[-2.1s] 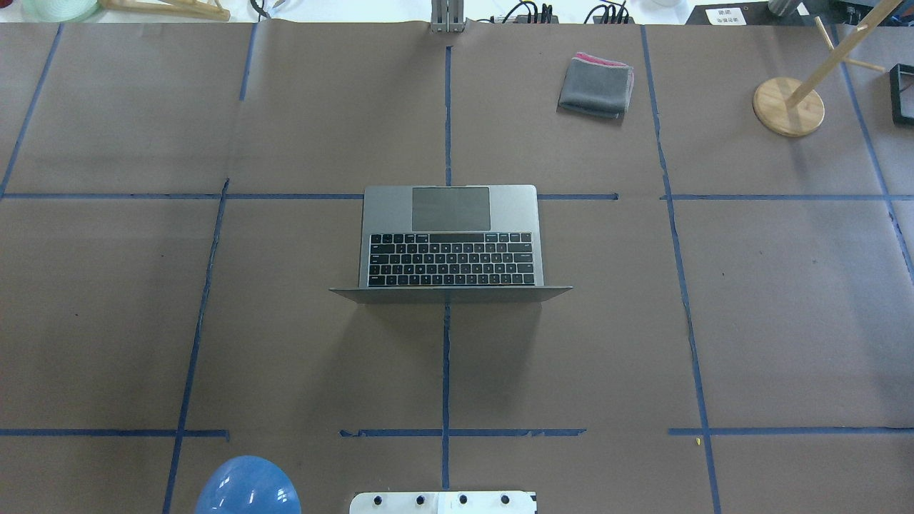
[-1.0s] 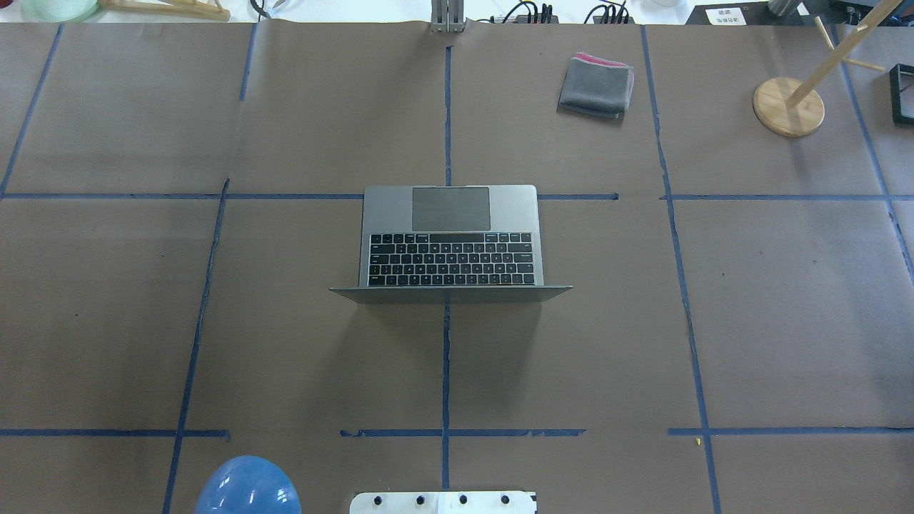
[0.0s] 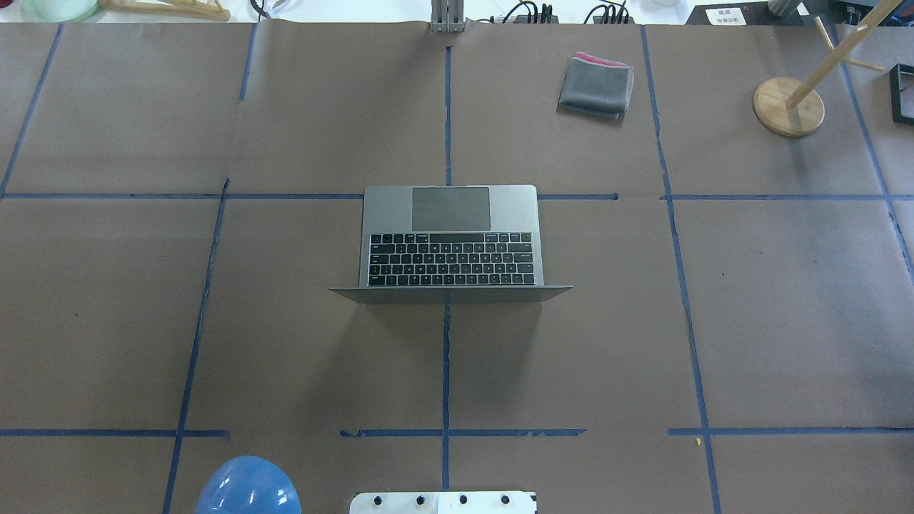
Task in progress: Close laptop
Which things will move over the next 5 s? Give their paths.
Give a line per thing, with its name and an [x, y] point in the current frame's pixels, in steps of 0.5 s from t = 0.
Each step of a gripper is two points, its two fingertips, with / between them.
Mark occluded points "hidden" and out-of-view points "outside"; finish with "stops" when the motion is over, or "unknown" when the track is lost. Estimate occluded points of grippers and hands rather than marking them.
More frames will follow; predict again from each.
robot's left gripper: outside outside/[28, 149] [171, 252]/[232, 233] [313, 321]/[318, 320] [354, 342]/[355, 342] [373, 340]/[373, 340] [373, 319]/[374, 319] [378, 267]/[378, 266] [382, 220]/[383, 220] [387, 210]/[387, 210] [387, 206]/[388, 205]
robot's right gripper: outside [882, 170]/outside [735, 251]/[767, 262] [642, 323]/[642, 323] [569, 352]/[569, 352] [533, 356]/[533, 356] [518, 323]/[518, 323] [517, 271]/[517, 271] [515, 235]/[515, 235] [502, 214]/[502, 214] [498, 198]/[498, 198]

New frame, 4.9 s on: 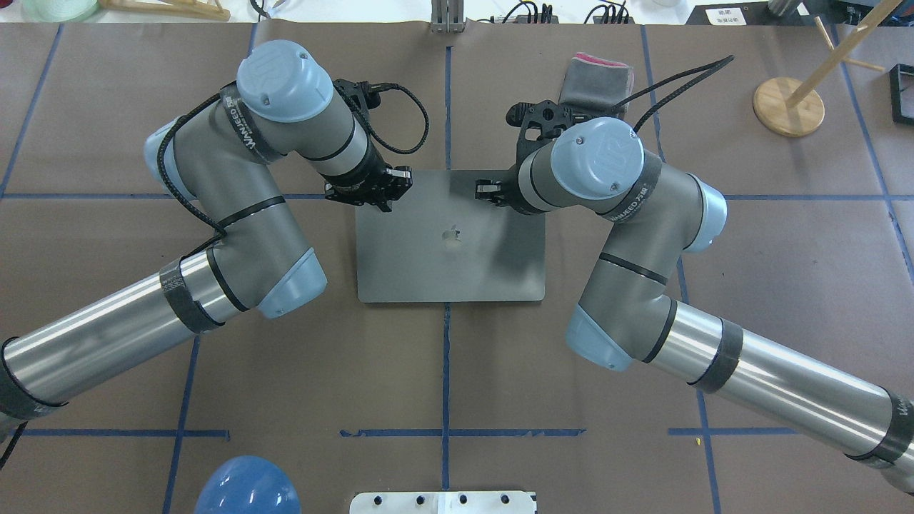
robot's left gripper: [387, 206]/[387, 206] [393, 200]/[394, 200] [388, 200]/[389, 200] [386, 200]/[388, 200] [347, 177]/[385, 169] [230, 169]/[284, 158] [3, 171]/[65, 180] outside outside outside outside
robot's right gripper: [499, 201]/[499, 201] [503, 193]/[503, 193] [510, 178]/[510, 178] [515, 168]/[515, 168] [542, 154]/[573, 160] [653, 173]/[716, 167] [831, 187]/[896, 170] outside outside outside outside

